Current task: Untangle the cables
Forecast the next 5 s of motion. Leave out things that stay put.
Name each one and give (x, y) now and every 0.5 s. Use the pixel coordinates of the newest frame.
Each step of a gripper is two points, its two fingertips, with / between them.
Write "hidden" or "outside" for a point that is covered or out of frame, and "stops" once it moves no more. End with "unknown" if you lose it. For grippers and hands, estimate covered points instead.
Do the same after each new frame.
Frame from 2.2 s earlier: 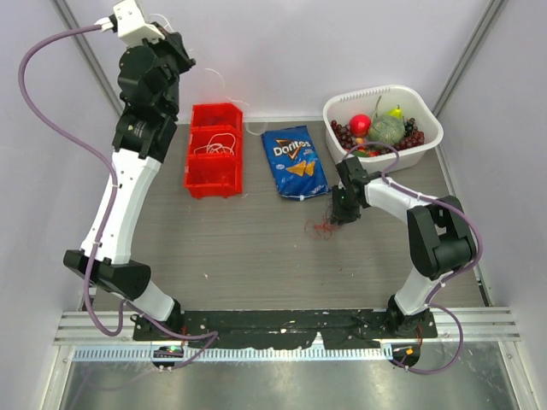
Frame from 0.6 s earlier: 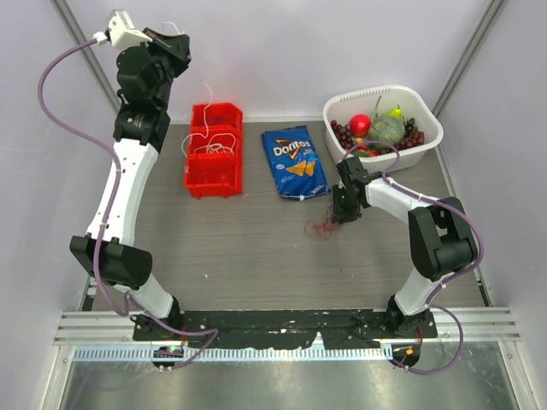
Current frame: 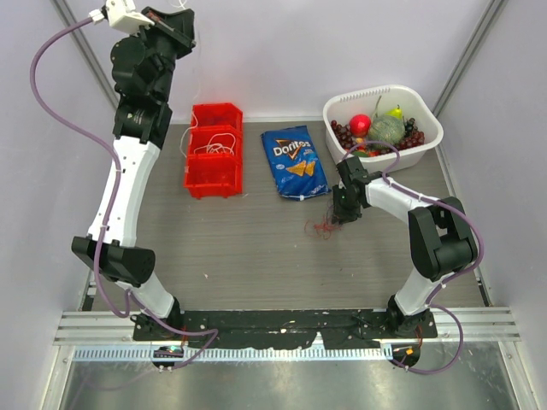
white cable: (193, 89) (217, 72) (208, 85) (211, 102) (227, 116) (216, 102) (215, 103) (212, 114) (215, 126) (219, 136) (223, 136)
robot's left gripper: (190, 10)/(191, 10) outside (194, 9)/(194, 9) (190, 33)/(190, 32) (194, 50)/(195, 50) (188, 35)/(188, 34) (186, 33)/(186, 33) (193, 65)/(193, 64) (188, 117)/(188, 117) (198, 139)/(198, 139) (210, 150)/(210, 149)

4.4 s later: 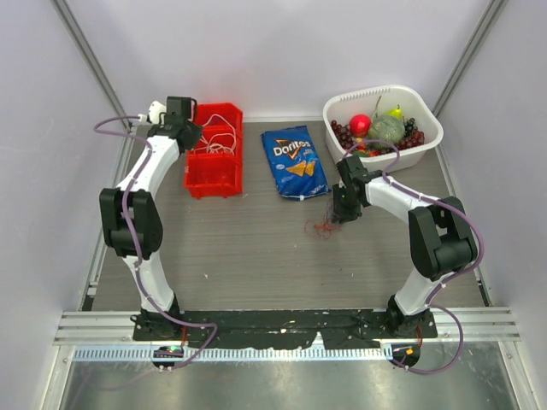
robot's left gripper: (197, 138)/(197, 137) (210, 149)/(210, 148) (201, 153)/(212, 138) (212, 134)/(222, 126) (212, 142)/(222, 135) (216, 142)/(219, 140) (214, 143)/(214, 143) (207, 140)/(207, 140) (204, 150)/(204, 150) (206, 151)/(206, 150) (207, 150)/(211, 145)

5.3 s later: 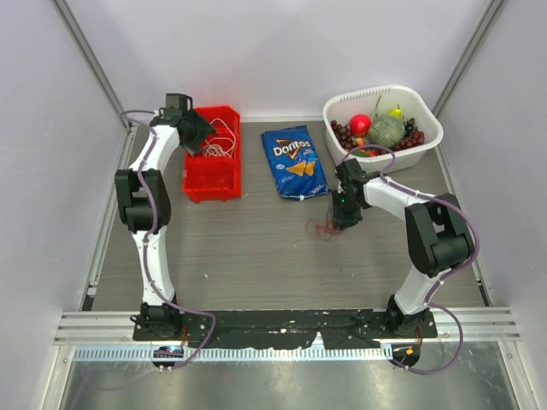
thin purple cable: (333, 219) (331, 220) (331, 219) (332, 219) (332, 219) (332, 219) (332, 219) (332, 219) (332, 220) (330, 221) (321, 226)
robot's left gripper: (205, 149)/(216, 135) (200, 137)/(214, 122) (222, 135)/(234, 120) (218, 133)/(229, 120) (217, 133)/(227, 124) (218, 123)/(224, 116) (220, 121)/(220, 120) (211, 131)/(211, 130) (210, 146)/(210, 145) (202, 153)/(212, 136) (200, 152)/(211, 136)
robot's right gripper: (335, 228)/(340, 228) (330, 228)/(335, 229) (331, 225)/(336, 225) (333, 225)/(339, 225) (335, 225)/(340, 225) (335, 225)/(341, 225) (336, 225)/(341, 225) (335, 226)/(341, 225) (334, 228)/(340, 228) (330, 229)/(336, 229) (317, 232)/(322, 232)

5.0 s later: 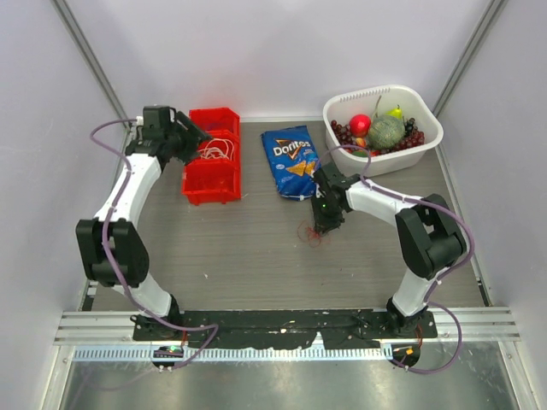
thin purple cable: (320, 226) (300, 226) (282, 226) (282, 226) (280, 227) (281, 230) (283, 230) (282, 231) (282, 231) (292, 211) (302, 192)
thin red cable: (313, 234) (292, 239) (274, 244) (274, 244) (274, 244) (274, 244) (274, 244) (274, 244) (275, 244) (285, 233) (296, 222)
robot's left gripper: (200, 153)/(211, 137) (214, 197)/(226, 188) (254, 225)/(271, 222) (261, 225)/(276, 223) (264, 218)/(276, 216) (268, 224)/(275, 223) (271, 212)/(272, 212) (267, 200)/(283, 199) (286, 219)/(295, 219) (297, 217)/(297, 217) (304, 172)/(304, 172)
robot's right gripper: (316, 232)/(322, 232) (280, 239)/(283, 237) (310, 224)/(316, 224) (300, 231)/(309, 230) (292, 223)/(299, 223) (288, 221)/(296, 221) (291, 221)/(295, 221) (299, 226)/(299, 226) (304, 223)/(311, 222) (307, 223)/(314, 223) (316, 213)/(324, 213)

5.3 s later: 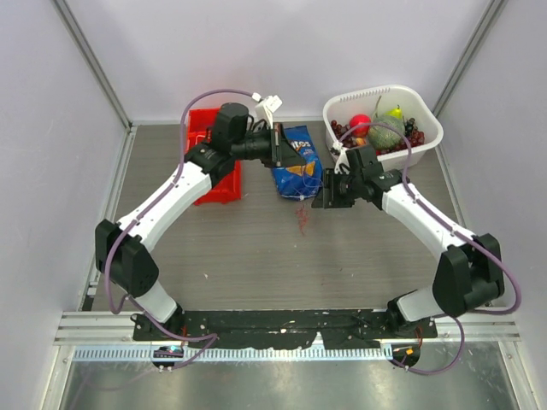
thin purple cable: (308, 181) (310, 158) (306, 134) (217, 105) (214, 109) (215, 92) (214, 108) (214, 125) stops
thin red cable: (302, 216) (309, 221) (310, 224) (308, 222) (308, 222) (308, 222) (308, 222) (308, 222) (308, 222) (302, 225) (292, 232)
robot's left gripper: (305, 160)/(305, 160) (305, 137)/(305, 137) (300, 117)/(300, 117) (206, 91)/(206, 90) (203, 96)/(203, 96) (199, 75)/(199, 75) (201, 102)/(202, 102) (199, 120)/(204, 110) (206, 130)/(215, 117) (262, 197)/(275, 191) (267, 224)/(281, 218)
robot's right gripper: (313, 205)/(325, 205) (303, 200)/(316, 202) (300, 219)/(312, 220) (315, 219)/(328, 219) (329, 216)/(343, 217) (332, 217)/(346, 218) (333, 219)/(347, 219) (329, 219)/(343, 220) (324, 222)/(336, 223) (314, 224)/(322, 225) (298, 233)/(299, 233)

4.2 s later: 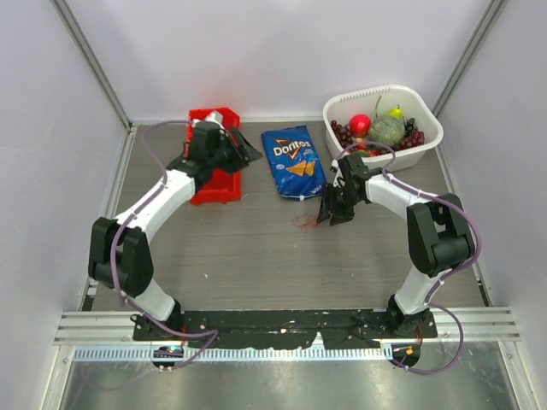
thin red cable: (308, 222) (297, 229) (287, 235) (285, 219) (285, 196) (261, 172) (218, 148) (201, 130) (199, 132) (201, 155) (204, 174)
robot's left gripper: (247, 163)/(260, 155) (262, 215)/(277, 210) (271, 234)/(284, 229) (273, 229)/(273, 229) (239, 183)/(239, 183) (219, 175)/(219, 175) (197, 141)/(197, 141) (180, 109)/(180, 109) (185, 123)/(185, 123) (189, 139)/(190, 139) (192, 172)/(192, 171)
robot's right gripper: (318, 222)/(330, 224) (309, 229)/(310, 229) (294, 234)/(295, 234) (300, 230)/(300, 230) (328, 207)/(328, 207) (315, 206)/(317, 206) (312, 209)/(326, 209) (330, 199)/(346, 199) (336, 199)/(351, 200) (341, 199)/(356, 199) (343, 198)/(359, 198)

